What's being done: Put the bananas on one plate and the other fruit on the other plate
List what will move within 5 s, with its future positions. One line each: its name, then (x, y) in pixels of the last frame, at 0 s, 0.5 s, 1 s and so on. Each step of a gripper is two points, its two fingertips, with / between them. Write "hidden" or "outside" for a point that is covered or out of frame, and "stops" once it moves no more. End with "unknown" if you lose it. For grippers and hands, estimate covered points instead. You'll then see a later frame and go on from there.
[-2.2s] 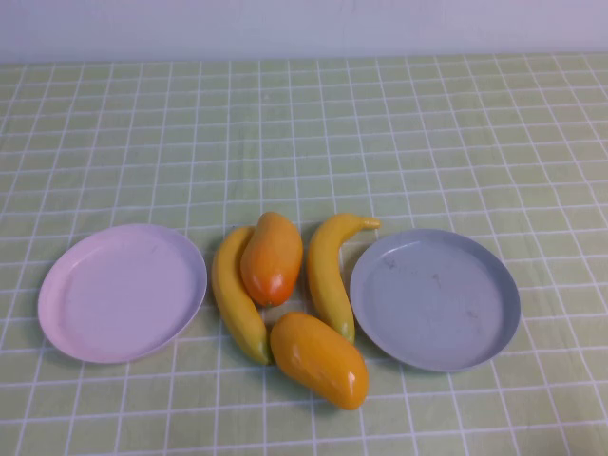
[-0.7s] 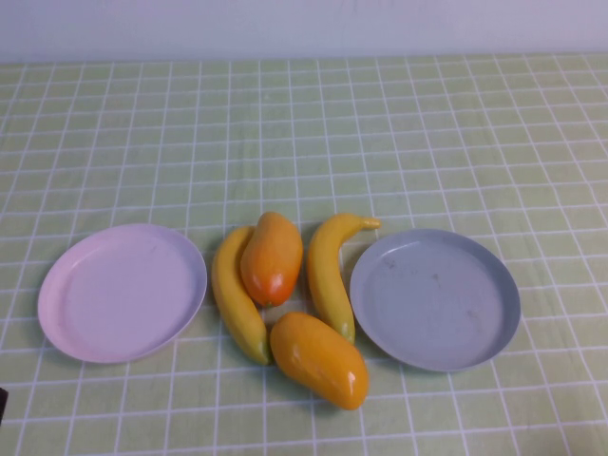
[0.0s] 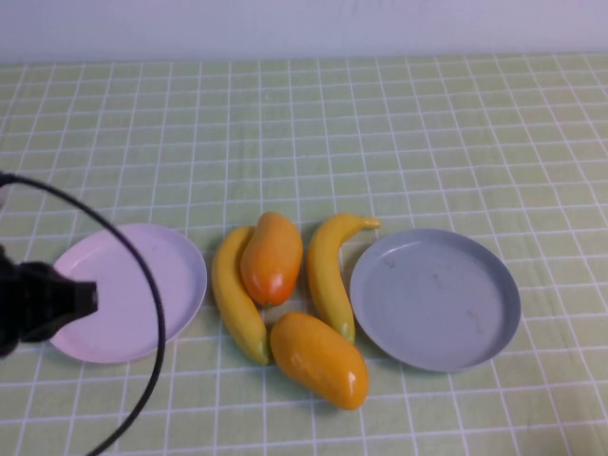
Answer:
red-orange mango: (272, 258) (272, 258) (272, 258) (271, 258) (270, 254) (199, 257) (117, 263) (93, 277) (88, 278) (79, 276) (81, 279)
robot's left gripper: (84, 305)/(84, 305) (247, 252)/(247, 252) (248, 228)/(295, 244) (248, 241)/(294, 259) (257, 247)/(297, 263) (228, 157)/(272, 178) (72, 239)/(124, 252) (78, 268)/(124, 281) (82, 237)/(134, 250) (276, 258)/(273, 309) (347, 328)/(322, 384)

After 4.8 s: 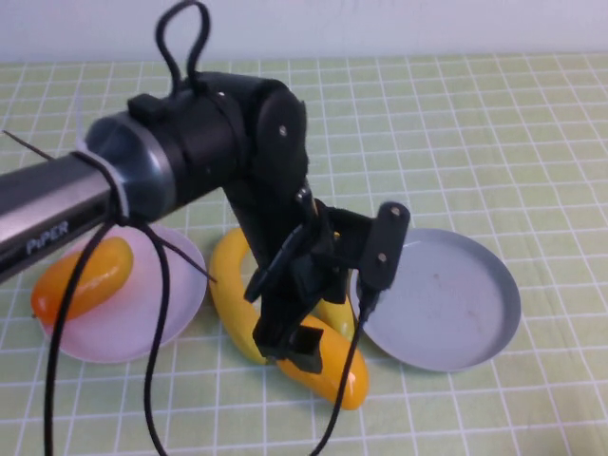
yellow-orange mango: (319, 359) (319, 359) (311, 365) (223, 287) (157, 259) (154, 278) (157, 284) stops
robot's left gripper: (331, 305)/(311, 362) (338, 331)/(313, 384) (325, 344)/(305, 387) (220, 262)/(242, 305) (141, 243)/(178, 262) (141, 258)/(189, 279) (140, 213)/(147, 216) (57, 208)/(57, 209) outside outside outside

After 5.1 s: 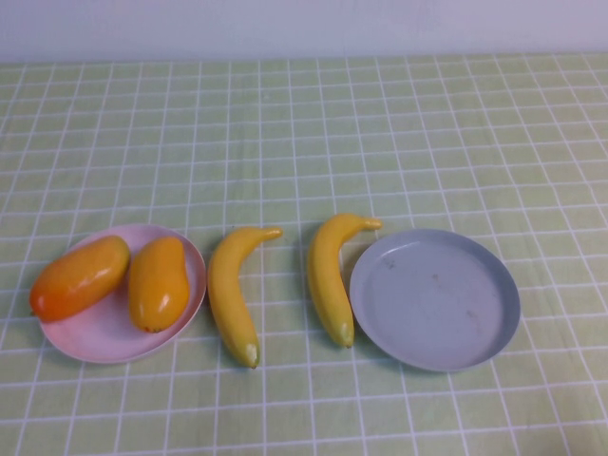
yellow banana: (329, 273) (329, 273) (329, 273) (329, 273) (329, 273) (329, 273) (329, 273) (327, 270) (325, 266) (326, 219) (481, 284)
robot's right gripper: outside outside outside outside outside outside (405, 292)/(410, 291) (310, 266)/(346, 257) (304, 273)/(334, 268) (307, 221)/(335, 216) (459, 280)/(489, 278)

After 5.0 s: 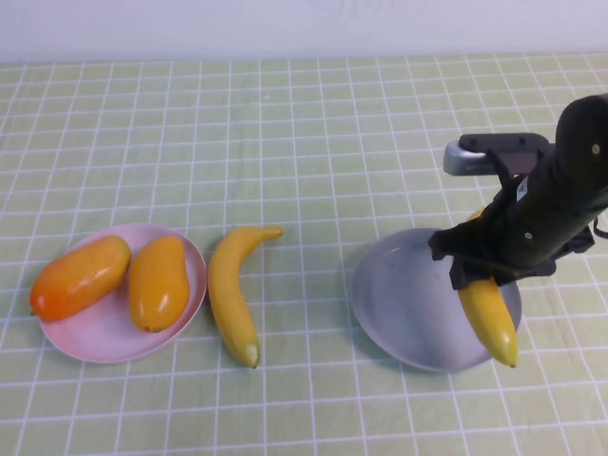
red-orange mango: (81, 278) (81, 278) (81, 278) (81, 278) (76, 279) (61, 280) stops
yellow-orange mango: (159, 284) (159, 284) (159, 284) (159, 284) (154, 285) (141, 289) stops
yellow banana: (481, 284) (462, 297) stops
yellow banana: (229, 291) (229, 291) (229, 291) (229, 291) (228, 290) (282, 266) (380, 250) (397, 284) (399, 292) stops
pink plate: (123, 293) (123, 293) (123, 293) (123, 293) (118, 293) (103, 295) stops
robot's right gripper: (459, 280)/(489, 278) (440, 303)/(483, 301) (341, 258)/(388, 251) (231, 319)/(272, 298) (213, 337)/(249, 312) (251, 300)/(276, 285) (388, 301)/(417, 296) (374, 312)/(417, 307) (449, 309)/(452, 308) (563, 378)/(563, 378) outside

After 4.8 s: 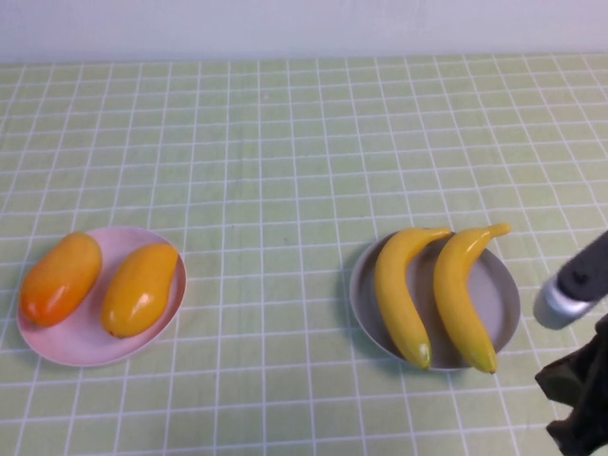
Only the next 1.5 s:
robot's right gripper: (554, 383)/(554, 383) outside outside outside

